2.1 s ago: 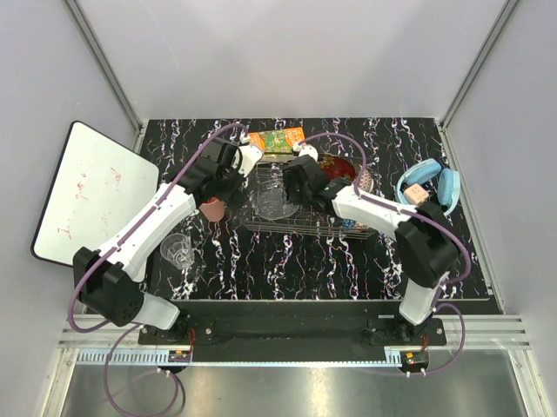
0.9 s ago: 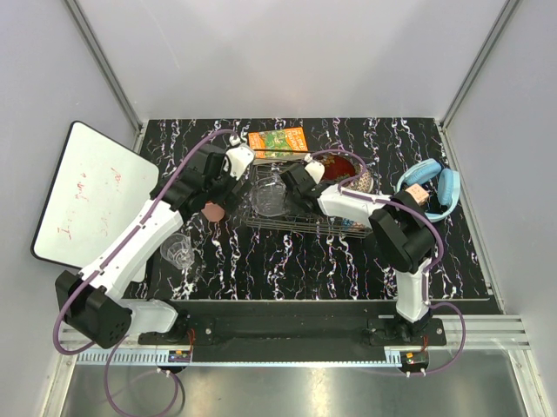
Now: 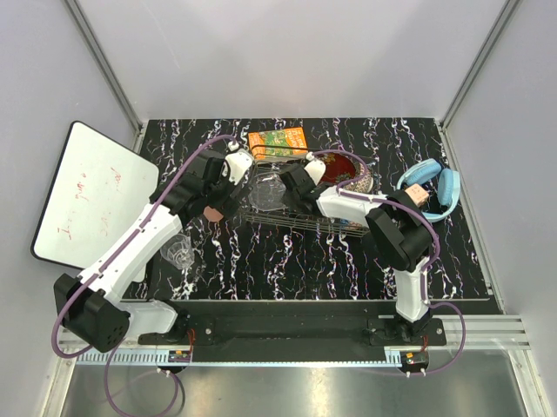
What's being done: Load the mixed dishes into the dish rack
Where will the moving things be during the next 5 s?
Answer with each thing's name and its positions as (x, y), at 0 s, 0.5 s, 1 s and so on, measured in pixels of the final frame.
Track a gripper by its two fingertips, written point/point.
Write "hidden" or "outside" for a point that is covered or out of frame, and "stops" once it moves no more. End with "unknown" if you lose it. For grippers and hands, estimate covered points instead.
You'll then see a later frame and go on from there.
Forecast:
clear glass plate: (271, 191) (271, 192) (277, 183) (305, 170) (327, 174) (332, 183) (327, 194) (324, 203) stops
left gripper: (241, 201)/(232, 214) (241, 202)/(232, 214) (239, 203)/(230, 215) (238, 203)/(230, 215) (238, 203)/(230, 215) (238, 203)/(229, 215) (237, 203)/(228, 215) (236, 203)/(228, 215) (235, 203)/(227, 215) (231, 191)/(220, 213) (220, 193)/(208, 215)
right gripper: (285, 202)/(283, 192) (289, 203)/(287, 194) (299, 193)/(299, 185) (321, 184)/(324, 177) (335, 189)/(340, 182) (338, 197)/(344, 191) (333, 207)/(339, 201) (329, 215)/(336, 208) (325, 209)/(336, 201) (323, 208)/(339, 219) (333, 214)/(345, 235)

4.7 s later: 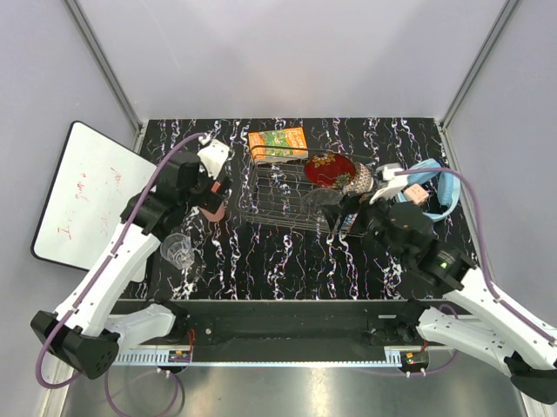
left gripper: (228, 184)/(216, 211) (215, 198)/(203, 217) (222, 204)/(211, 219) (207, 185)/(194, 194) (207, 188)/(197, 195) (206, 187)/(196, 193) stops
right gripper: (324, 210)/(340, 231) (338, 215)/(347, 238) (332, 216)/(342, 239) (337, 211)/(343, 236) (314, 202)/(325, 213) (318, 190)/(325, 205) (318, 186)/(324, 203) (317, 186)/(323, 203) (322, 179)/(324, 205) (332, 170)/(328, 197) (336, 168)/(330, 196)

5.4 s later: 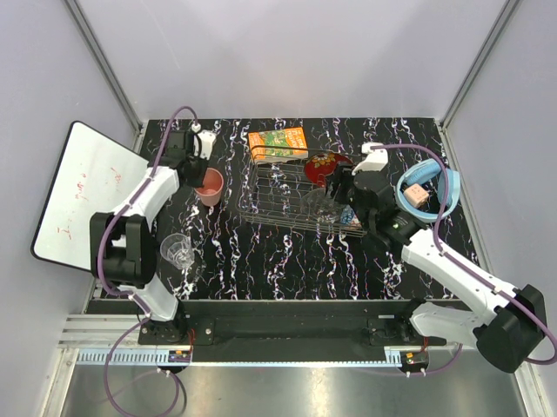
pink plastic cup: (209, 187) (222, 185) (230, 182) (233, 180) (234, 181) (239, 172) (254, 156) (271, 162) (274, 174) stops
left gripper: (202, 181)/(195, 186) (208, 178)/(202, 188) (210, 174)/(205, 188) (211, 172)/(205, 186) (211, 172)/(206, 188) (205, 174)/(199, 187) (194, 187)/(186, 194) (185, 217)/(176, 229) (183, 228)/(171, 240) (182, 233)/(170, 245) (181, 235)/(169, 247)
right gripper: (336, 168)/(330, 196) (294, 173)/(306, 194) (271, 175)/(282, 192) (261, 177)/(267, 194) (249, 180)/(263, 197) (248, 170)/(263, 184) (255, 156)/(270, 162) (262, 164)/(280, 157) (262, 178)/(283, 169) (258, 180)/(284, 171) (254, 181)/(285, 170)

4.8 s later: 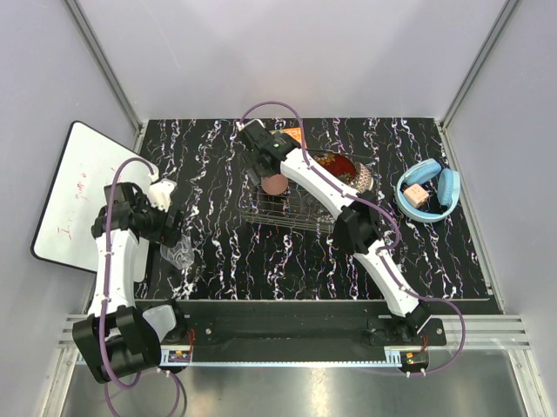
clear glass tumbler: (178, 251) (178, 251) (178, 251) (178, 246) (187, 216) (207, 194) (222, 196) (226, 199) (226, 199) (238, 195) (255, 187)
left gripper: (181, 235)/(169, 247) (181, 236)/(169, 248) (179, 237)/(168, 249) (175, 237)/(165, 245) (179, 209)/(170, 217) (197, 184)/(188, 195) (209, 184)/(203, 196) (213, 187)/(207, 199) (214, 187)/(207, 199) (219, 195)/(213, 203) (213, 202)/(208, 207)
right gripper: (254, 181)/(285, 170) (255, 178)/(285, 168) (262, 164)/(285, 156) (274, 174)/(294, 170) (276, 200)/(294, 207) (261, 209)/(276, 223) (251, 199)/(258, 215) (242, 195)/(248, 214) (234, 196)/(243, 214) (241, 193)/(252, 209) (255, 187)/(267, 197)

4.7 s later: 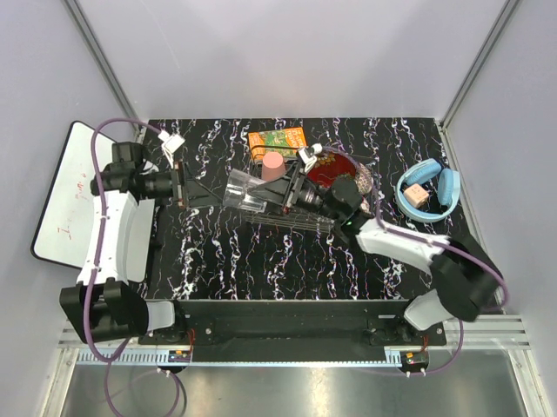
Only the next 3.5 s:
clear glass tumbler: (246, 192) (260, 185) (273, 178) (272, 192) (271, 198) stops
left gripper: (222, 200)/(218, 205) (208, 202)/(203, 208) (195, 205)/(189, 210) (194, 209)/(187, 215) stops
right gripper: (248, 191)/(259, 207) (258, 185)/(272, 192) (268, 179)/(285, 178) (263, 193)/(284, 189) (260, 201)/(282, 196) (258, 209)/(284, 199) (259, 210)/(286, 200) (267, 195)/(291, 197)

